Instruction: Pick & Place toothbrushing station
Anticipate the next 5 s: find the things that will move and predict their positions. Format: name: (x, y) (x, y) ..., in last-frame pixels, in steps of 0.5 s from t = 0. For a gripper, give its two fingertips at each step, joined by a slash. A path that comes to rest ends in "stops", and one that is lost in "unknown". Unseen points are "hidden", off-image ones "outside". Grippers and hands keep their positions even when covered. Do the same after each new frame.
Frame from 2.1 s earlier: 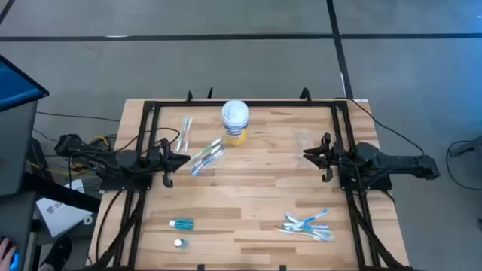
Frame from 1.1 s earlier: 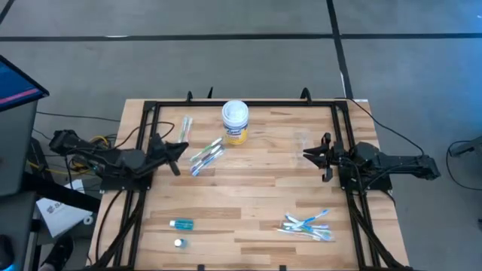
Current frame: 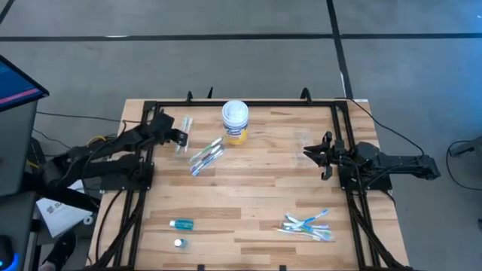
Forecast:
wrapped green toothbrush: (187, 135) (187, 135) (187, 135) (187, 135) (186, 135) (186, 135) (187, 134) (187, 132) (188, 130) (196, 128) (206, 131)
robot's left gripper: (177, 131)/(181, 132) (178, 133)/(184, 135) (178, 132)/(186, 134) (178, 133)/(185, 135) (177, 133)/(184, 135) (178, 133)/(183, 135) (180, 133)/(181, 133) (180, 133)/(180, 133) (186, 127)/(186, 127) (195, 127)/(195, 127) (205, 132)/(205, 132)

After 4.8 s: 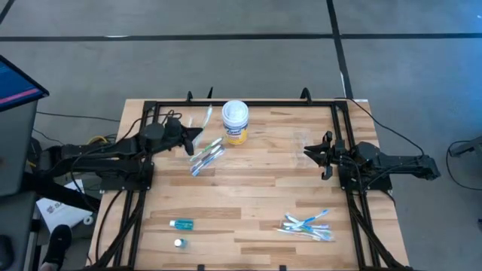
wrapped green toothbrush: (203, 129) (210, 135) (222, 142) (232, 145) (240, 148) (242, 149) (242, 149) (242, 149) (242, 150) (244, 151) (249, 150)
robot's left gripper: (202, 129)/(202, 129) (210, 137)/(210, 137) (223, 144)/(223, 144) (231, 146)/(231, 146) (241, 149)/(241, 149) (241, 151)/(241, 151) (241, 151)/(241, 151) (241, 151)/(241, 151) (241, 151)/(241, 151) (244, 155)/(244, 155) (248, 151)/(248, 151)
robot's right gripper: (304, 151)/(304, 148) (304, 151)/(304, 148) (305, 150)/(305, 146) (310, 145)/(310, 142) (300, 142)/(300, 139) (283, 141)/(284, 138) (263, 144)/(263, 140) (250, 151)/(250, 141) (249, 152)/(250, 137) stops

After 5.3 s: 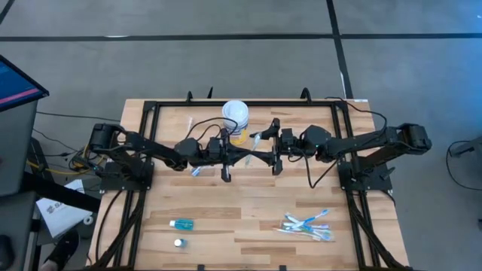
wrapped green toothbrush: (252, 150) (252, 150) (252, 149) (252, 149) (253, 148) (255, 146) (266, 144) (282, 132) (296, 120) (302, 115) (306, 116)
robot's right gripper: (250, 152)/(250, 137) (249, 152)/(250, 137) (249, 149)/(249, 140) (249, 145)/(249, 144) (249, 145)/(249, 144) (249, 143)/(249, 143) (263, 140)/(263, 140) (280, 126)/(280, 126) (293, 113)/(293, 113) (300, 105)/(300, 105) (302, 107)/(303, 107)

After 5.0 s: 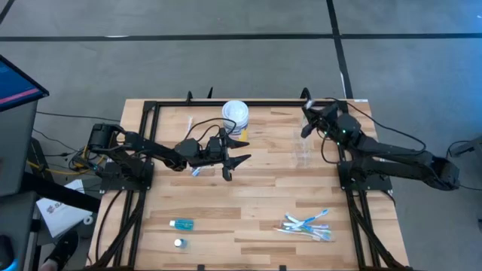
wrapped green toothbrush: (306, 116) (306, 121) (303, 122) (300, 122) stops
robot's right gripper: (302, 107)/(303, 107) (303, 113)/(303, 112) (302, 117)/(302, 117) (298, 117)/(299, 117) (297, 119)/(300, 117) (295, 120)/(302, 115) (294, 121)/(300, 116) (292, 123)/(298, 118) (287, 133)/(291, 126) (282, 159)/(283, 150) (286, 184)/(285, 176)

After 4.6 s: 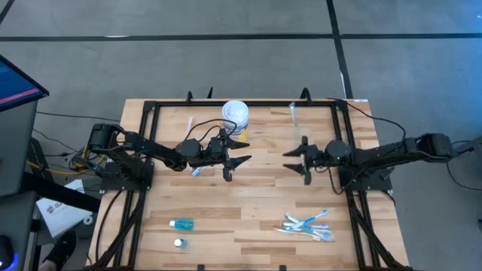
wrapped blue and white toothbrush: (310, 219) (310, 219) (310, 219) (310, 219) (310, 219) (310, 219) (310, 220) (307, 216) (306, 210) (300, 201) (288, 193)
robot's right gripper: (282, 166)/(282, 157) (288, 188)/(286, 181) (298, 204)/(296, 198) (310, 214)/(308, 209) (316, 217)/(315, 212) (317, 216)/(316, 210) (319, 217)/(318, 212) (319, 216)/(319, 214) (320, 213)/(320, 213) (313, 199)/(313, 199) (304, 190)/(304, 190)

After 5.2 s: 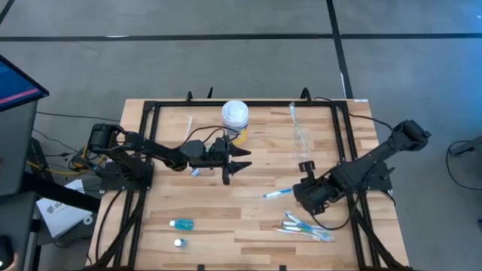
wrapped blue and white toothbrush: (283, 191) (272, 186) (266, 184) (265, 183) (264, 183) (263, 183) (262, 184) (261, 184) (259, 185) (256, 186) (254, 188)
robot's left gripper: (251, 154)/(252, 163) (250, 164)/(250, 171) (248, 175)/(248, 180) (248, 178)/(248, 182) (248, 179)/(248, 183) (249, 185)/(249, 189) (249, 186)/(250, 190) (249, 189)/(249, 193) (247, 194)/(248, 198) stops
robot's right gripper: (298, 187)/(298, 187) (286, 181)/(286, 181) (282, 177)/(282, 177) (281, 176)/(281, 176) (280, 175)/(280, 175) (280, 175)/(280, 175) (278, 175)/(278, 175) (277, 176)/(277, 176) (275, 175)/(275, 175) (269, 178)/(269, 178) (267, 178)/(267, 178)

